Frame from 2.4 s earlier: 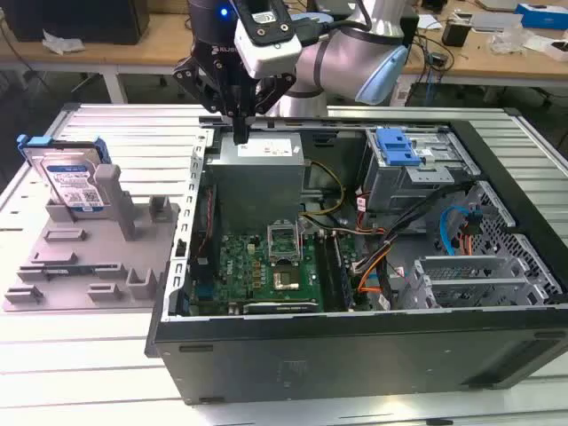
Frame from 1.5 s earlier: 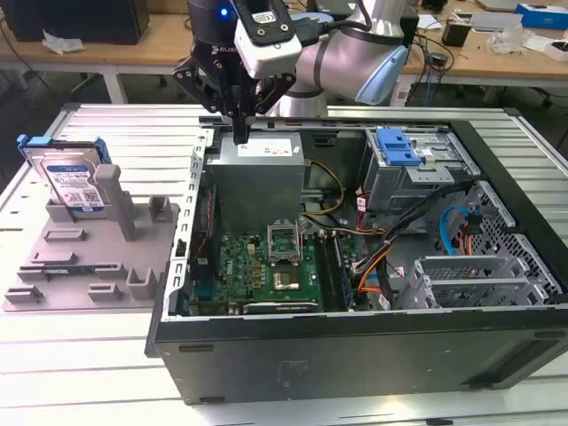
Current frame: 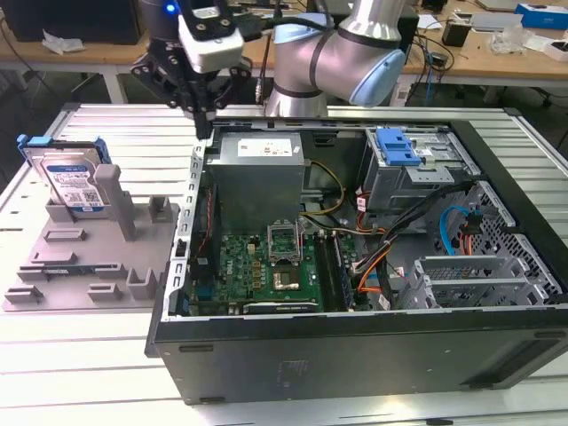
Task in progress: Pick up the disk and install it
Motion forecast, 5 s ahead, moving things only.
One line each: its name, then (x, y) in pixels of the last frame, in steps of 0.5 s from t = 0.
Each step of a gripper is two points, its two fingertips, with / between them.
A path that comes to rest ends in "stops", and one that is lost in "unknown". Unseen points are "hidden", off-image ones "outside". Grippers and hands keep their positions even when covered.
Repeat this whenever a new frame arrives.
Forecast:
gripper: (210, 135)/(209, 135) (192, 132)/(191, 132) (171, 130)/(170, 130) (148, 127)/(147, 127) (129, 125)/(129, 125) (111, 123)/(111, 123) (97, 120)/(97, 120) (84, 118)/(83, 118) (72, 115)/(72, 115) (66, 114)/(65, 114) (65, 114)/(65, 114)

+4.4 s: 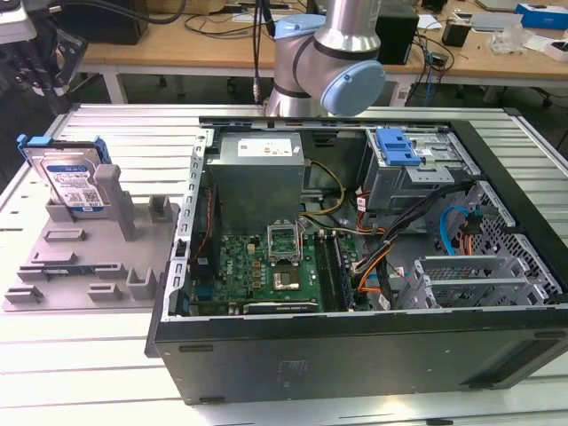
gripper: (66, 114)/(65, 114) (65, 114)/(65, 114) (65, 114)/(65, 114) (65, 114)/(65, 114) (65, 114)/(64, 114) (64, 114)/(63, 114) (68, 113)/(57, 115) (77, 110)/(46, 117) stops

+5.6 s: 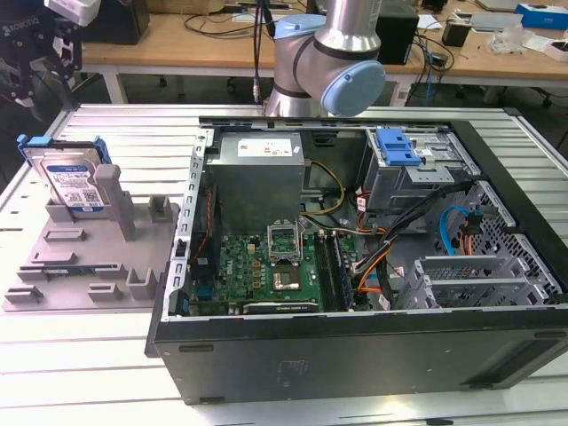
gripper: (71, 109)/(46, 123) (70, 110)/(47, 124) (68, 110)/(48, 125) (66, 110)/(49, 126) (64, 111)/(50, 127) (63, 111)/(51, 127) (62, 111)/(51, 127) (62, 111)/(51, 127) (64, 112)/(53, 128) (65, 113)/(54, 129) (58, 114)/(47, 130)

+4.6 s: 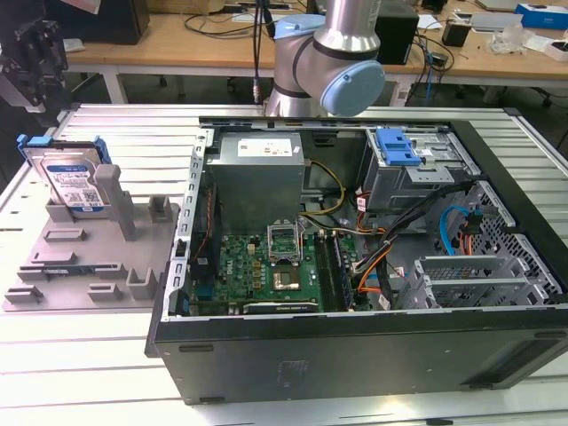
gripper: (64, 113)/(53, 129) (57, 114)/(45, 129) (54, 113)/(42, 129) (50, 114)/(38, 129) (44, 114)/(32, 130) (43, 115)/(32, 131) (44, 116)/(33, 132) (44, 119)/(34, 135) (45, 122)/(35, 138) (46, 124)/(36, 140) (46, 127)/(36, 143)

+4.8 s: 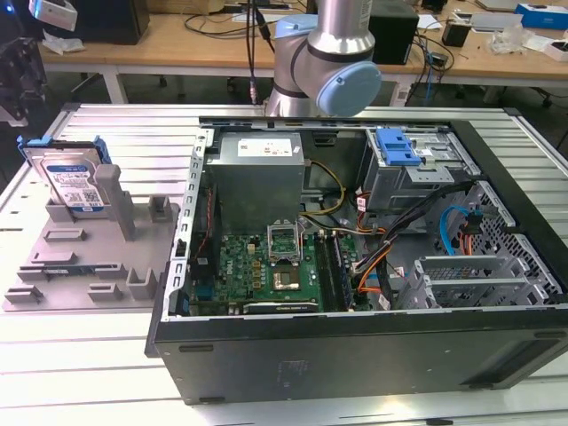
gripper: (46, 126)/(36, 142) (46, 130)/(36, 146) (47, 133)/(37, 150) (48, 137)/(39, 153) (50, 139)/(41, 156) (52, 143)/(43, 159) (54, 147)/(45, 163) (55, 149)/(47, 165) (57, 151)/(48, 168) (58, 154)/(50, 170) (59, 158)/(52, 171)

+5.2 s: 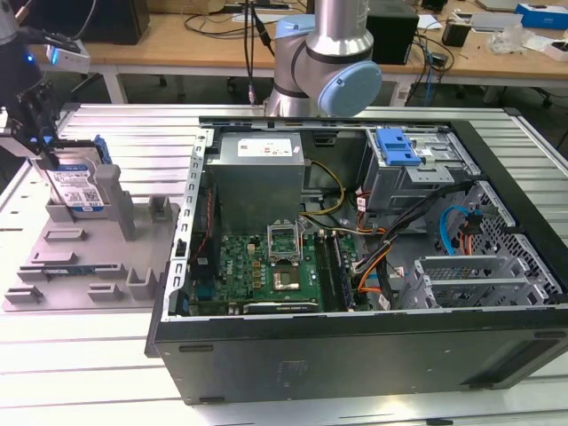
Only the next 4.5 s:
hard disk in blue caddy: (71, 177) (71, 177) (71, 176) (72, 176) (72, 176) (72, 175) (71, 174) (68, 169) (66, 164) (63, 159)
gripper: (59, 159)/(53, 172) (59, 160)/(53, 173) (59, 160)/(53, 173) (59, 161)/(54, 173) (59, 161)/(54, 173) (59, 161)/(54, 172) (58, 159)/(53, 170) (56, 155)/(51, 167) (54, 149)/(48, 161) (50, 142)/(44, 153)

